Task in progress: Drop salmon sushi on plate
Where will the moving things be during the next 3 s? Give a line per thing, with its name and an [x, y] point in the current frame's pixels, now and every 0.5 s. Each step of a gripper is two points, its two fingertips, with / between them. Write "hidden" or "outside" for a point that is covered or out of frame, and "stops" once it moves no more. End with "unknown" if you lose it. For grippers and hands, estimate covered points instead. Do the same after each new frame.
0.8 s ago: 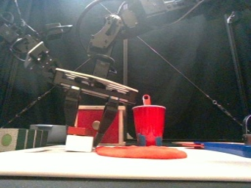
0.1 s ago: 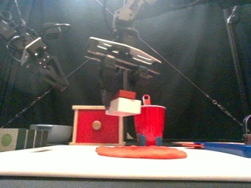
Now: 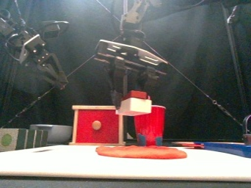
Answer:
red and white toy sushi: [134, 104] [185, 104] [192, 130] [198, 135] [203, 140] [203, 140] [208, 140]
robot's left gripper: [65, 81]/[69, 77] [67, 77]/[70, 71] [69, 76]/[75, 70] [70, 76]/[76, 70] [68, 79]/[74, 73] stops
robot's right gripper: [111, 105]/[136, 110] [163, 105]/[181, 107] [176, 125]/[190, 127] [180, 130]/[197, 132] [188, 132]/[207, 133] [186, 133]/[206, 136] [193, 140]/[211, 143]

